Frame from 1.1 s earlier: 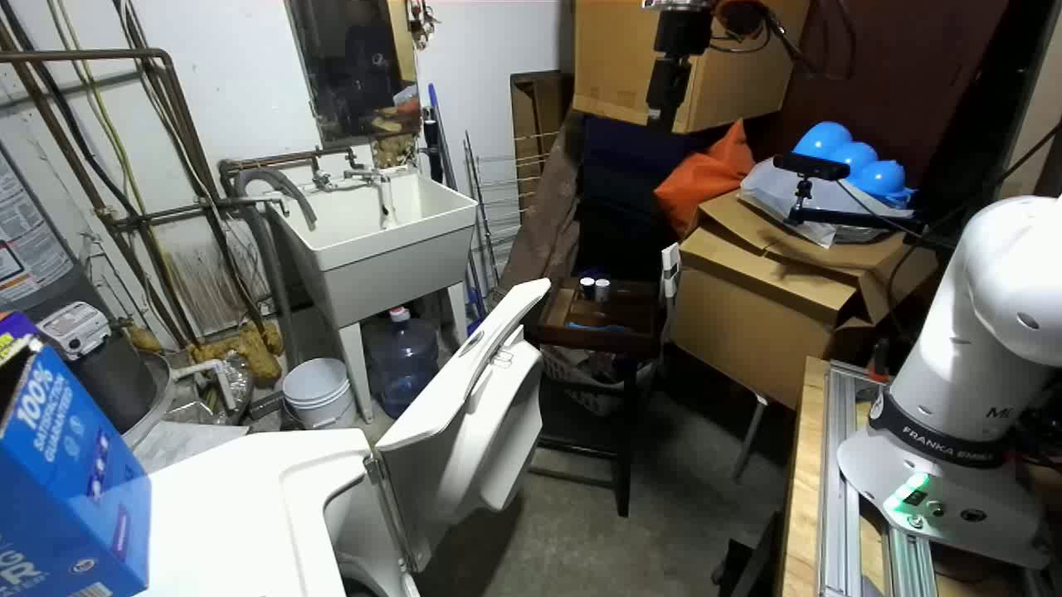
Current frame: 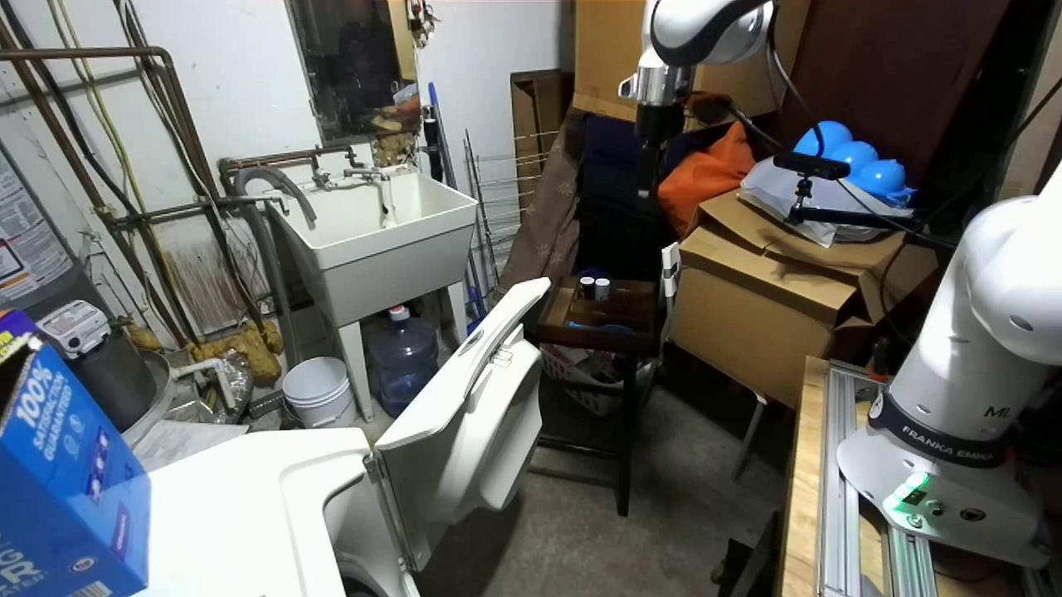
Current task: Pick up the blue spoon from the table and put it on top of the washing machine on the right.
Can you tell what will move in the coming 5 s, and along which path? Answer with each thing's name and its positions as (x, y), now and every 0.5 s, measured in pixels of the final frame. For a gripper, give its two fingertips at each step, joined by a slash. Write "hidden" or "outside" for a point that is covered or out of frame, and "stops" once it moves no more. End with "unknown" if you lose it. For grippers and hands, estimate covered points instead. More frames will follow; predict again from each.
gripper: (652, 197)/(643, 209) (648, 230)/(639, 247) (635, 236)/(628, 258) (650, 263)/(644, 288) (644, 259)/(638, 284) (632, 279)/(627, 303) (627, 292)/(621, 315) (627, 291)/(621, 315) (633, 296)/(626, 318) (633, 308)/(629, 320) (623, 326)/(623, 326)

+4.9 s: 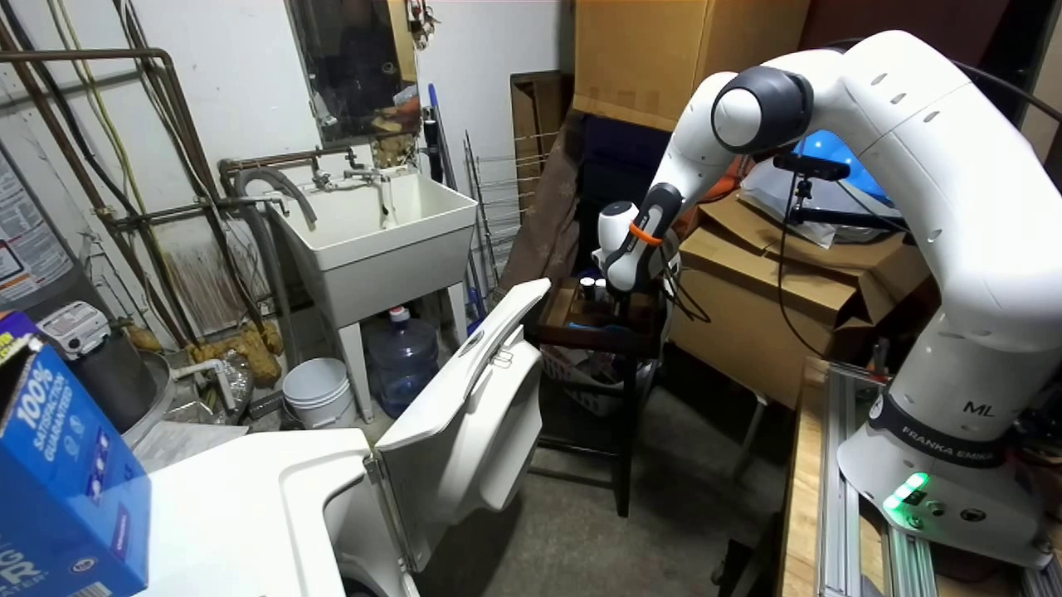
blue spoon: (601, 328) (601, 328) (601, 328) (601, 328) (601, 328) (601, 324) (602, 319) (601, 292) (583, 253) (561, 245) (552, 248)
gripper: (624, 322)/(623, 325) (624, 327)/(624, 328) (624, 322)/(622, 329) (623, 323)/(622, 328) (624, 325)/(623, 329) (626, 330)/(626, 330) (627, 321)/(626, 322) (626, 292)/(626, 293) (606, 257)/(606, 258) (581, 233)/(581, 233) (578, 242)/(579, 243)

